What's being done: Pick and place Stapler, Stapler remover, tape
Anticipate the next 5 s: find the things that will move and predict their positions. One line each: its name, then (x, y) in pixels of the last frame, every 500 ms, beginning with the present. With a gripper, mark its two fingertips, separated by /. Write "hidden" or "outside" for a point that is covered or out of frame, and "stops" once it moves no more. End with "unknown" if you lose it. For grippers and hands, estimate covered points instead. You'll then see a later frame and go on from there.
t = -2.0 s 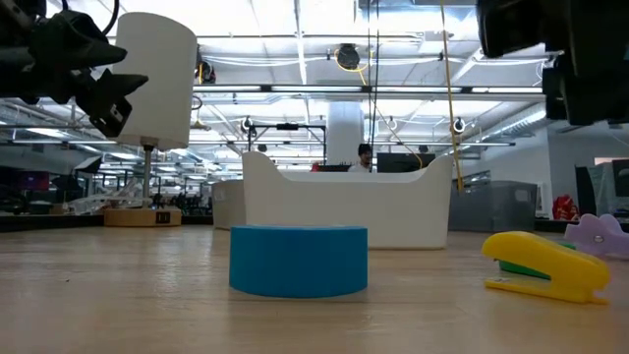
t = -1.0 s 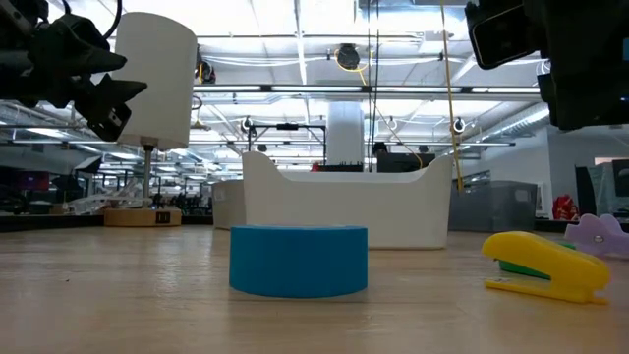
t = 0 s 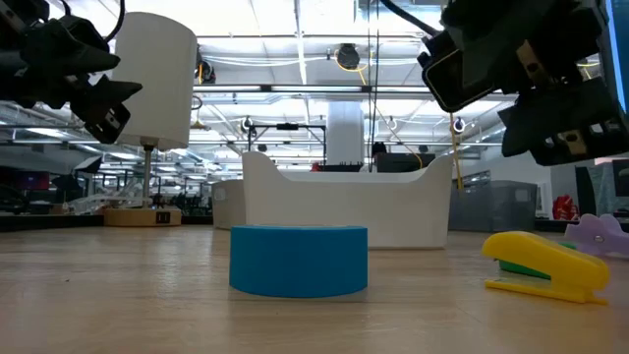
green stapler: (537, 261) (537, 261) (537, 261) (537, 261) (537, 261) (537, 261) (537, 261) (534, 252) (519, 211) (505, 170) (471, 122)
robot's left gripper: (138, 88)/(119, 64) (137, 88)/(117, 64) (137, 89)/(117, 65) (137, 88)/(117, 64) (137, 84)/(118, 59) (112, 71)/(83, 43) (112, 71)/(82, 43) (112, 72)/(83, 44) (112, 72)/(83, 44) (111, 74)/(85, 42) (120, 52)/(99, 18)
robot's right gripper: (470, 85)/(509, 144) (433, 77)/(467, 135) (477, 85)/(515, 124) (500, 151)/(539, 183) (497, 154)/(540, 185) (493, 212)/(548, 234) (498, 257)/(557, 277) (500, 279)/(561, 296) (490, 278)/(546, 294) (509, 272)/(539, 281) (404, 78)/(418, 92)

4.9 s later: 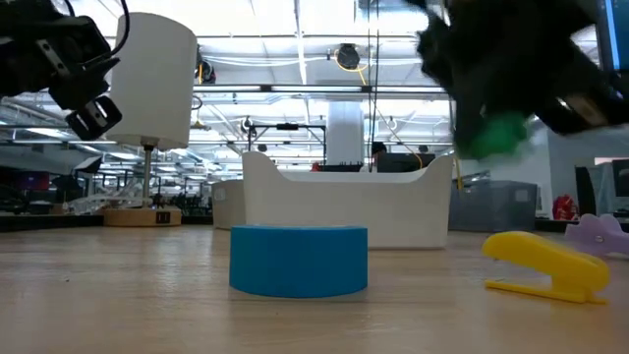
green stapler: (493, 137) (379, 64) (288, 9) (291, 17) (295, 8) (297, 13) (297, 19) (295, 14) (291, 7) (291, 11) (292, 15)
robot's left gripper: (113, 60)/(90, 26) (145, 33)/(129, 2) (168, 27)/outside (246, 3)/outside (296, 16)/outside (298, 12)/outside (297, 34)/outside (295, 46)/(301, 4) (297, 35)/outside (298, 24)/outside (299, 22)/(300, 5)
robot's right gripper: (453, 142)/(467, 153) outside/(308, 4) (284, 4)/(286, 13) (286, 11)/(287, 19) (288, 5)/(289, 13) (290, 14)/(291, 22) (290, 19)/(291, 28) (290, 9)/(290, 18) (285, 1)/(285, 10) (284, 8)/(285, 17) (284, 6)/(284, 15)

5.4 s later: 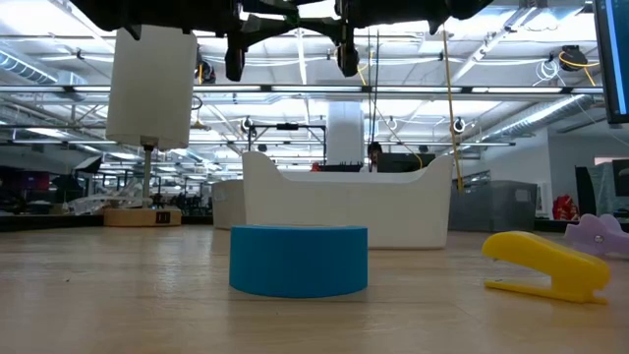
robot's left gripper: (299, 23)/(300, 12) (299, 23)/(300, 13) (299, 22)/(299, 11) (293, 55)/(295, 47) (272, 102)/(276, 98) (279, 147)/(285, 145) (289, 185)/(295, 185) (288, 197)/(296, 196) (291, 191)/(311, 185) (310, 110)/(326, 96) (256, 80)/(266, 58)
robot's right gripper: (284, 5)/(285, 18) (284, 5)/(286, 26) (288, 19)/(291, 38) (304, 45)/(309, 61) (365, 59)/(371, 69) (404, 53)/(409, 65) (417, 45)/(420, 58) (418, 44)/(421, 57) (418, 42)/(420, 56) (417, 42)/(420, 55) (419, 27)/(418, 43)

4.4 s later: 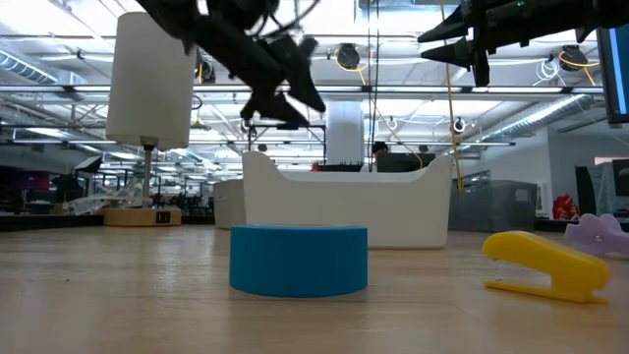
robot's left gripper: (310, 124)/(327, 112) (274, 77)/(285, 55) (153, 104)/(156, 81) (33, 122)/(17, 104) (15, 123)/outside (78, 123)/(75, 111) (100, 151)/(95, 136) (105, 122)/(95, 110) (117, 112)/(105, 97) (130, 106)/(119, 89) (131, 107)/(119, 90)
robot's right gripper: (417, 42)/(420, 55) (418, 28)/(418, 45) (419, 27)/(418, 43) (419, 27)/(418, 43) (419, 26)/(418, 43) outside outside outside outside outside (492, 29)/(521, 55)

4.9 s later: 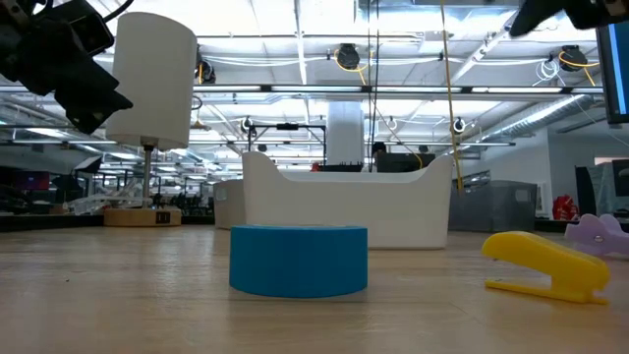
robot's right gripper: (492, 0)/(516, 31) (612, 109)/outside (481, 39)/(520, 85) (541, 28)/(571, 68) (503, 53)/(532, 95) (541, 36)/(586, 81) outside/(618, 31) (492, 30)/(535, 68) (482, 111)/(521, 136) (509, 162)/(541, 178) (502, 212)/(533, 225)

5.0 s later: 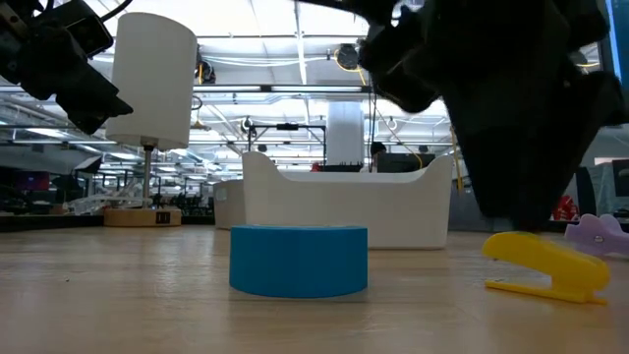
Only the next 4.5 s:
yellow stapler: (548, 267) (558, 267) (550, 255) (542, 243) (497, 203) (397, 122) (297, 41) (288, 116) (292, 158) (289, 159)
robot's left gripper: (130, 113)/(119, 97) (130, 113)/(119, 97) (130, 113)/(119, 97) (130, 113)/(119, 97) (130, 113)/(119, 97) (135, 113)/(126, 97) (144, 108)/(139, 91) (147, 108)/(144, 91) (153, 109)/(151, 94) (153, 110)/(153, 94)
robot's right gripper: (502, 212)/(533, 225) (542, 286)/(570, 287) (525, 296)/(557, 297) (534, 296)/(555, 296) (440, 144)/(459, 153) (332, 9)/(340, 18) (291, 39)/(296, 45) (281, 133)/(286, 137) (286, 157)/(292, 162) (283, 156)/(289, 161)

